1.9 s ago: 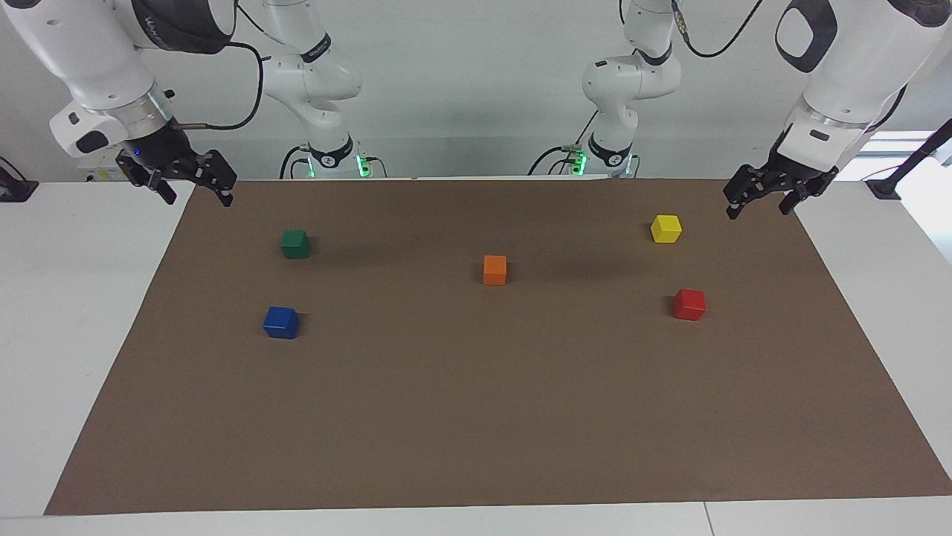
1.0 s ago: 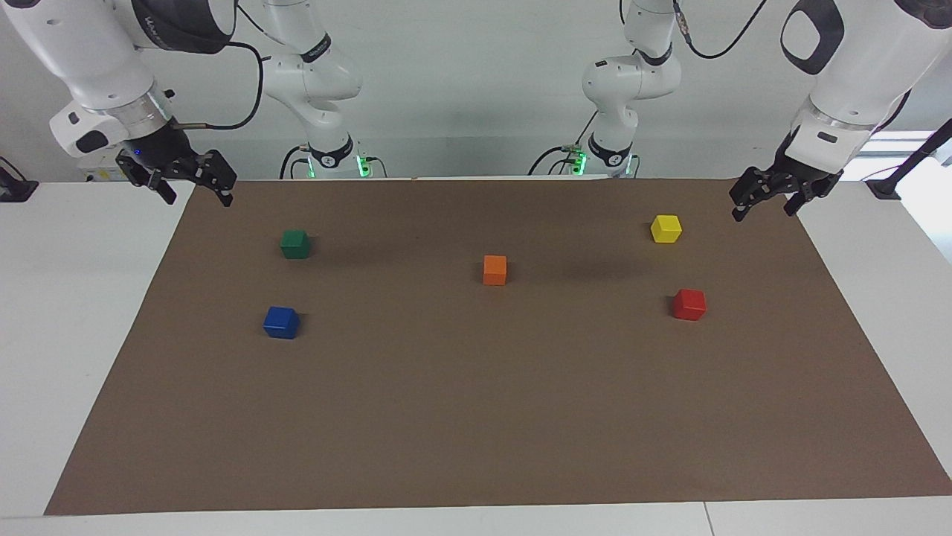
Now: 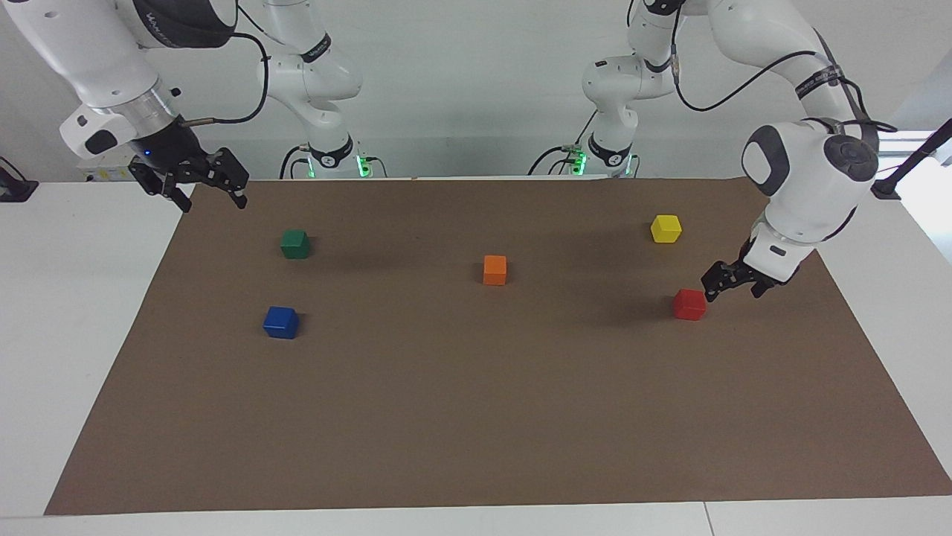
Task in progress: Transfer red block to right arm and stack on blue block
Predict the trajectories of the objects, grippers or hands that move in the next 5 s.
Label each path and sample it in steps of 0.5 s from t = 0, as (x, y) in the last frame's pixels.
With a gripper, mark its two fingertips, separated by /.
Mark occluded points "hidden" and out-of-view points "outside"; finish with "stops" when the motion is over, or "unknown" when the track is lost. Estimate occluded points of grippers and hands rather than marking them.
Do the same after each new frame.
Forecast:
red block: (689, 304) (689, 304) (689, 304) (689, 304) (689, 304) (692, 304) (670, 275) (630, 230) (589, 206) (549, 213) (514, 218)
robot's left gripper: (710, 299)/(753, 295) (689, 304)/(730, 301) (680, 301)/(720, 299) (674, 306)/(713, 307) (673, 308)/(708, 309) (678, 308)/(700, 307) (666, 285)/(682, 277) (631, 237)/(640, 221) (584, 224)/(582, 202) (549, 233)/(542, 209) (520, 240)/(510, 216)
robot's right gripper: (190, 208)/(242, 205) (258, 224)/(293, 202) (301, 239)/(311, 201) (329, 231)/(317, 186) (360, 253)/(335, 218) (404, 241)/(375, 216) (440, 232)/(411, 209) (448, 239)/(420, 217) (464, 240)/(436, 217) (474, 247)/(448, 223) (473, 247)/(448, 224)

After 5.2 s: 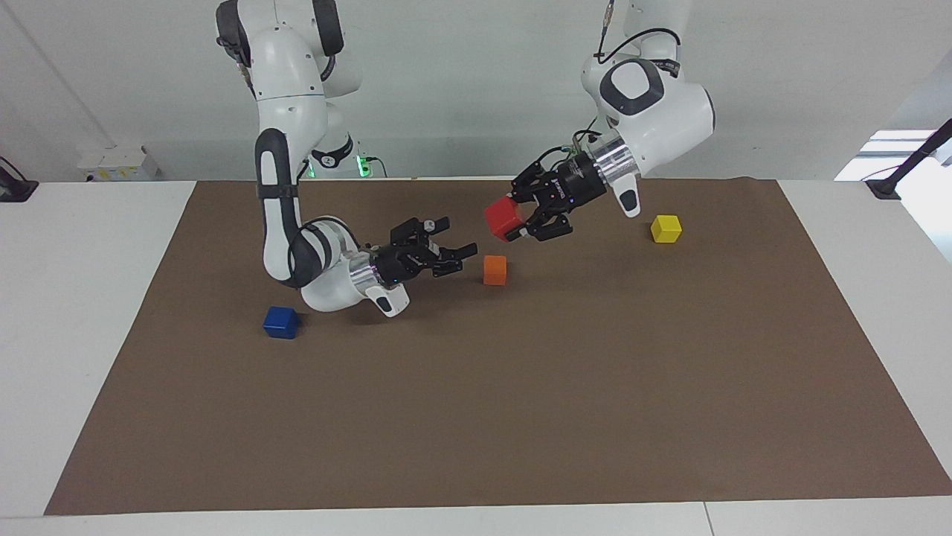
red block: (504, 217) (479, 219) (469, 225) (463, 229) (465, 231) (469, 234) (471, 240) (455, 248) (411, 263) (348, 274) (283, 284)
robot's left gripper: (507, 237)/(498, 213) (481, 238)/(473, 217) (467, 247)/(459, 225) (464, 247)/(457, 226) (466, 248)/(458, 227) (479, 254)/(467, 225) (533, 267)/(515, 229) (590, 267)/(578, 235) (640, 254)/(649, 231) (673, 240)/(707, 230) (707, 220)/(750, 214)
robot's right gripper: (476, 247)/(450, 223) (480, 247)/(455, 222) (481, 246)/(455, 222) (481, 246)/(464, 228) (483, 246)/(469, 231) (487, 250)/(473, 235) (488, 252)/(475, 237) (476, 263)/(466, 249) (421, 278)/(425, 270) (336, 297)/(353, 297) (265, 295)/(291, 298)

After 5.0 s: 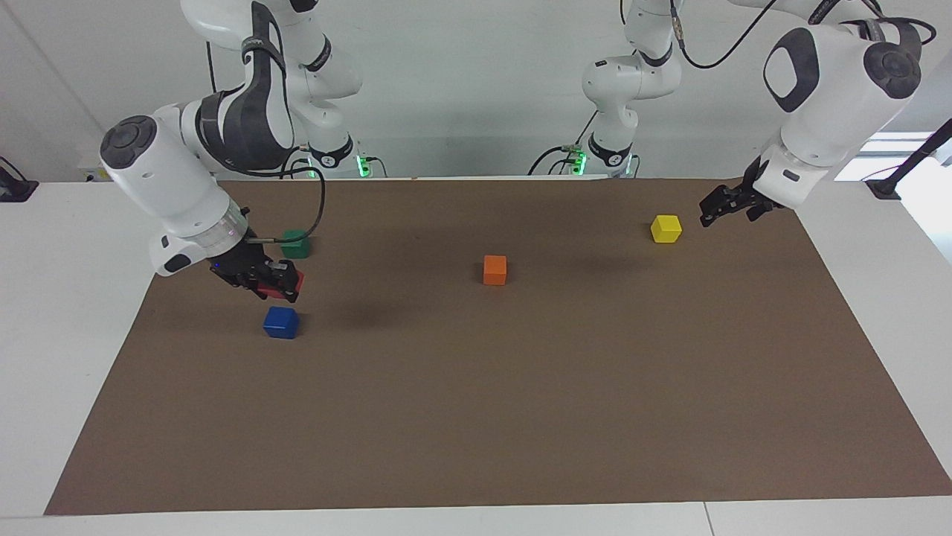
red block: (284, 283) (247, 302) (251, 319) (258, 315) (261, 313) (261, 316) (265, 316) (270, 314) stops
robot's left gripper: (706, 222)/(750, 216) (709, 195)/(755, 190) (728, 201)/(778, 197) (722, 199)/(772, 196) (693, 199)/(745, 200) (692, 202)/(743, 203) (695, 203)/(745, 204) (701, 203)/(752, 204) stops
robot's right gripper: (267, 295)/(293, 298) (235, 314)/(264, 318) (238, 331)/(264, 335) (248, 326)/(273, 331) (251, 324)/(276, 329) (251, 327)/(276, 332) (254, 326)/(279, 330) (261, 325)/(285, 329) stops

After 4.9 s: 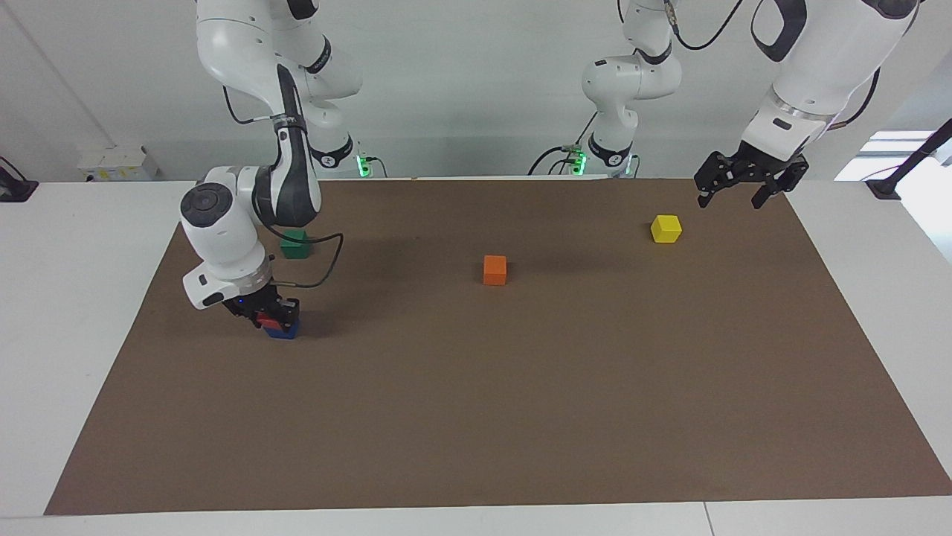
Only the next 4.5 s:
robot's right gripper: (260, 325)/(286, 329) (253, 321)/(292, 328) (249, 318)/(292, 325) (236, 289)/(282, 296) (233, 231)/(282, 236) (215, 197)/(266, 200) (196, 203)/(249, 206) (184, 205)/(238, 207) (171, 203)/(224, 207) (173, 204)/(226, 207)

